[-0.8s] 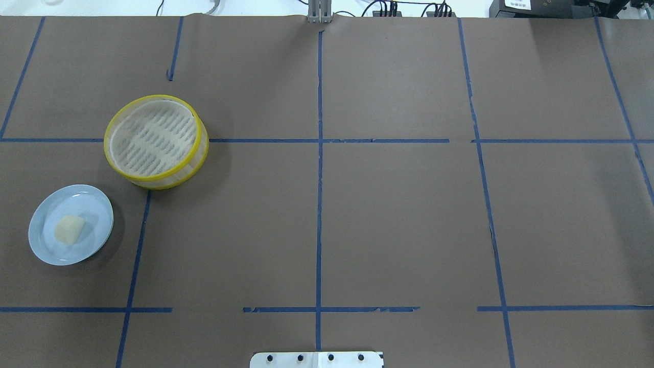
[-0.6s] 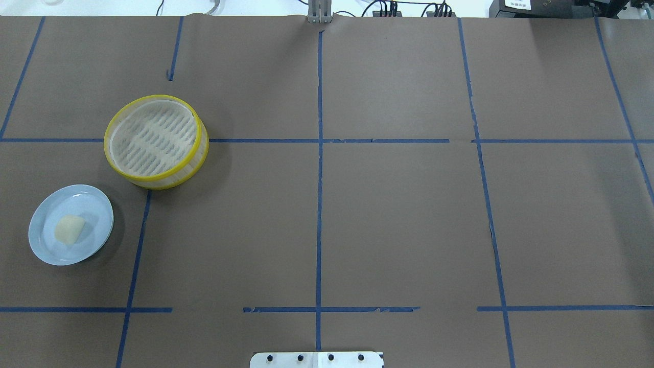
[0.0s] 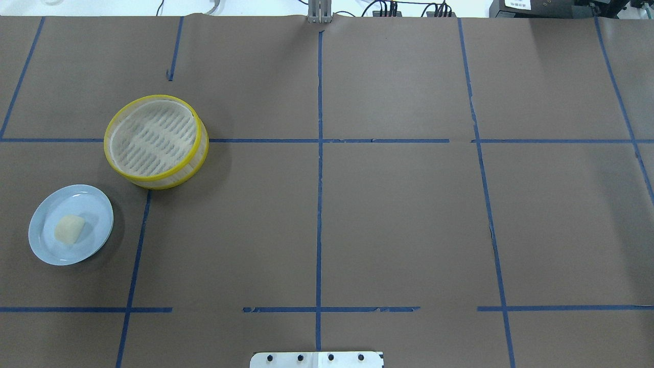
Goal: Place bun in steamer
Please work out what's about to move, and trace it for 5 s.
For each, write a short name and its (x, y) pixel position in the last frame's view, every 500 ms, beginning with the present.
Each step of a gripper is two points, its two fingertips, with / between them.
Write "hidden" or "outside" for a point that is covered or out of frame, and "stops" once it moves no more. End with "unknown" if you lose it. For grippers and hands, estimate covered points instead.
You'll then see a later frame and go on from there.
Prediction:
white bun: (68, 229) (68, 229) (68, 229) (68, 229) (68, 229) (68, 229) (68, 229) (69, 230) (71, 229) (75, 216) (88, 181)
robot's left gripper: outside outside (5, 152)/(39, 157) (40, 186)/(75, 192) (54, 215)/(89, 221) (58, 222)/(92, 228) (62, 224)/(89, 229) (63, 227)/(87, 232) (67, 229)/(85, 232) (78, 223)/(87, 225) (84, 179)/(94, 180)

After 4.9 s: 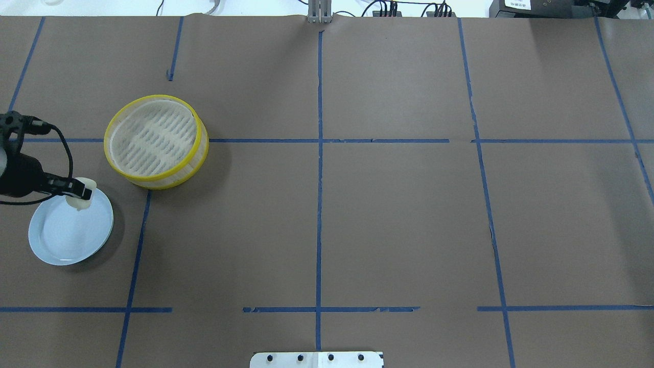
white bun: (81, 193) (111, 146) (134, 132) (149, 141) (154, 145) stops
robot's left gripper: (82, 196)/(91, 197) (112, 140)/(122, 139) (136, 135)/(146, 133) (151, 147)/(162, 146) (154, 150)/(166, 149) (147, 150)/(171, 147) (106, 116)/(141, 111) outside/(22, 108) outside outside outside

